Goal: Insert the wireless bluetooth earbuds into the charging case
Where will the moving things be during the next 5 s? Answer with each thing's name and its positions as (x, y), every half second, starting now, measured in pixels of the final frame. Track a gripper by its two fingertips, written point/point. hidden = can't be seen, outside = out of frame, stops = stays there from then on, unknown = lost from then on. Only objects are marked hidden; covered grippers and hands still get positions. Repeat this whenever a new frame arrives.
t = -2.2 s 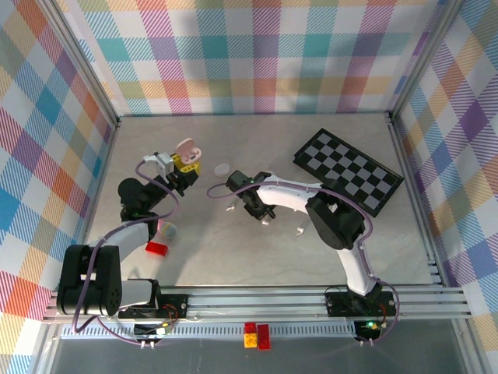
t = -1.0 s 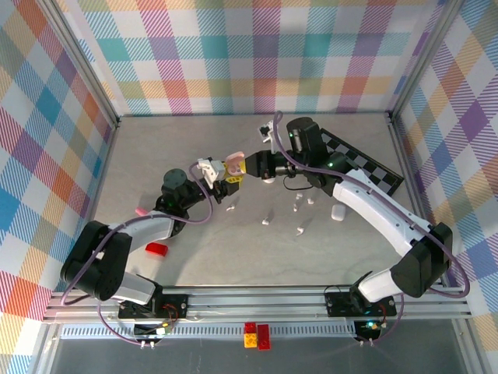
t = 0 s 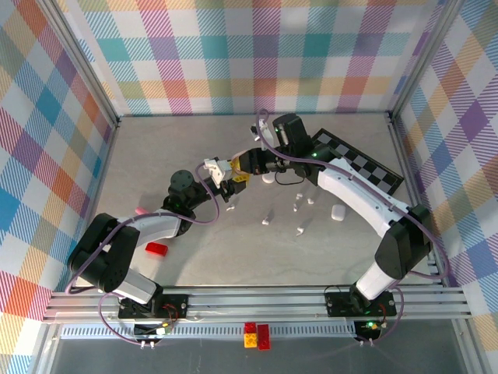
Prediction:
pink charging case: (241, 162) (241, 162) (241, 162) (242, 162) (242, 162) (242, 163) (243, 164) (240, 162) (240, 162) (245, 163) (257, 172)
robot's left gripper: (245, 166)/(250, 174) (244, 165)/(250, 173) (245, 166)/(250, 174) (244, 166)/(250, 174) (244, 165)/(250, 173) (244, 165)/(249, 174) (243, 164)/(249, 172) (243, 160)/(248, 169) (243, 160)/(248, 168) (239, 156)/(252, 175) (225, 176)/(243, 198)
robot's right gripper: (238, 164)/(240, 164) (237, 163)/(241, 163) (238, 165)/(242, 164) (238, 164)/(244, 163) (237, 151)/(244, 150) (233, 150)/(240, 148) (248, 150)/(260, 150) (244, 156)/(250, 160) (241, 157)/(245, 161) (245, 159)/(247, 162) (260, 167)/(264, 169)

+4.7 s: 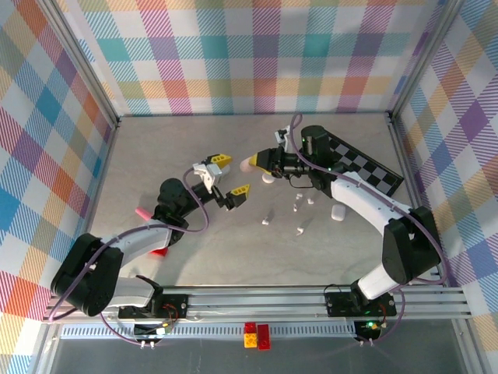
pink charging case: (249, 164) (256, 182) (256, 192) (256, 193) (257, 193) (258, 192) (258, 192) (258, 192) (258, 192) hidden hidden
white oval charging case: (222, 170) (222, 170) (222, 170) (222, 170) (222, 170) (222, 170) (222, 170) (222, 170) (221, 172) (225, 173) (232, 174)
robot's left gripper: (233, 160)/(249, 184) (221, 180)/(239, 201) (215, 183)/(235, 201) (206, 168)/(230, 181) (207, 150)/(231, 162) (215, 152)/(234, 166) (216, 157)/(231, 170) (219, 166)/(228, 174) (219, 170)/(227, 174) (216, 165)/(224, 161) (229, 174)/(234, 166)
robot's right gripper: (252, 161)/(255, 164) (260, 174)/(264, 176) (254, 189)/(258, 191) (256, 178)/(269, 181) (267, 184)/(283, 185) (272, 190)/(289, 190) (273, 192)/(290, 192) (273, 192)/(290, 192) (273, 191)/(290, 191) (266, 184)/(281, 183) (243, 190)/(256, 183)

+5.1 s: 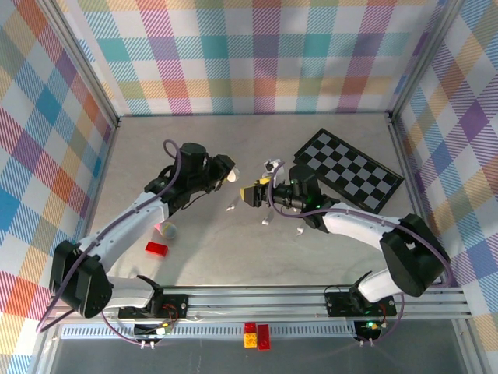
white oval charging case: (233, 174) (230, 175) (230, 175) (233, 174) (243, 175) (261, 183) (263, 194) (262, 194) (264, 192) (264, 185) (262, 177)
robot's left gripper: (228, 173)/(233, 165) (225, 174)/(230, 165) (226, 174)/(230, 166) (223, 179)/(231, 164) (216, 165)/(235, 156) (241, 170)/(255, 195) (254, 181)/(258, 211) (261, 180)/(261, 206) (265, 190)/(264, 202) (263, 178)/(265, 190) (262, 175)/(265, 185)
robot's right gripper: (242, 190)/(255, 183) (230, 189)/(241, 181) (227, 179)/(231, 175) (229, 180)/(232, 178) (245, 179)/(247, 177) (266, 188)/(268, 186) (268, 197)/(268, 196) (268, 199)/(267, 199) (268, 200)/(268, 200) (267, 188)/(272, 187) (267, 178)/(269, 181)

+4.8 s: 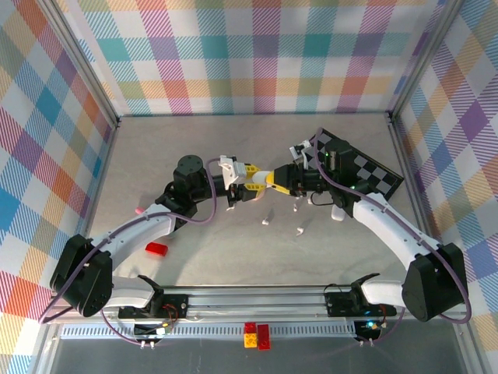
robot's left gripper: (262, 175)/(264, 185) (261, 167)/(267, 186) (263, 165)/(269, 185) (267, 169)/(270, 184) (269, 169)/(272, 183) (270, 169)/(272, 182) (270, 171)/(272, 181) (270, 172)/(272, 182) stops
robot's right gripper: (267, 179)/(270, 183) (267, 174)/(268, 177) (274, 169)/(273, 172) (274, 172)/(273, 175) (274, 172)/(273, 176) (274, 172)/(273, 176) (274, 171)/(274, 176) (276, 164)/(283, 167) (266, 186)/(280, 166) (269, 179)/(286, 159) (269, 167)/(288, 150)

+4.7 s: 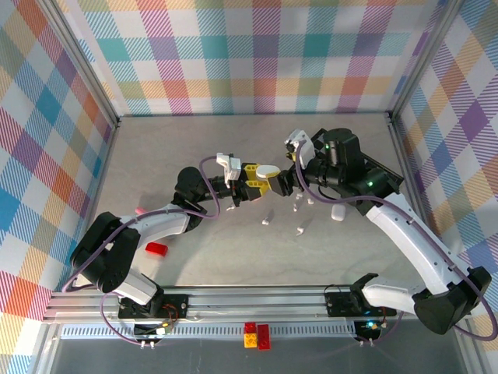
white oval charging case: (268, 172) (267, 173) (266, 174) (265, 175) (261, 175) (258, 175) (256, 174) (256, 174) (253, 175) stops
robot's left gripper: (268, 174)/(270, 183) (268, 175)/(270, 184) (267, 177)/(269, 186) (265, 177)/(267, 186) (260, 177)/(262, 186) (257, 177)/(259, 186) (255, 176)/(258, 185) (255, 176)/(258, 185) (253, 177)/(255, 186) (250, 179)/(252, 188) (249, 178)/(252, 187)
robot's right gripper: (269, 175)/(287, 156) (268, 162)/(289, 146) (295, 150)/(316, 146) (308, 182)/(328, 189) (301, 194)/(318, 201) (294, 185)/(311, 190) (294, 193)/(310, 198) (293, 203)/(308, 208) (291, 193)/(306, 198) (288, 190)/(303, 195) (286, 192)/(300, 197)

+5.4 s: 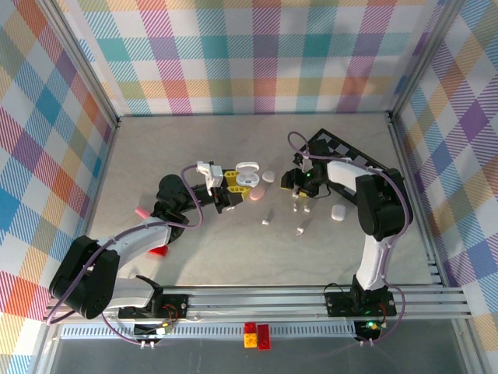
white oval charging case: (247, 175) (231, 169) (214, 163) (210, 162) (210, 162) (210, 162) (215, 164) (229, 165) (244, 165) (256, 167) (264, 169)
white earbud: (296, 196) hidden hidden hidden hidden hidden (294, 192) (289, 188) (282, 182) (275, 175) (265, 171)
robot's left gripper: (247, 177)/(249, 186) (230, 171)/(233, 179) (213, 166)/(217, 173) (211, 166)/(216, 173) (211, 166)/(216, 173) (210, 166)/(215, 173) (212, 166)/(217, 173) (231, 168)/(236, 175) (245, 168)/(249, 175) (257, 171)/(261, 179) (264, 171)/(269, 179)
robot's right gripper: (282, 187)/(295, 192) (284, 190)/(299, 191) (286, 194)/(298, 188) (290, 195)/(298, 190) (291, 195)/(296, 191) (291, 194)/(293, 192) (290, 188)/(294, 187) (288, 185)/(290, 187) (285, 174)/(286, 176) (276, 170)/(278, 172) (264, 165)/(266, 166)

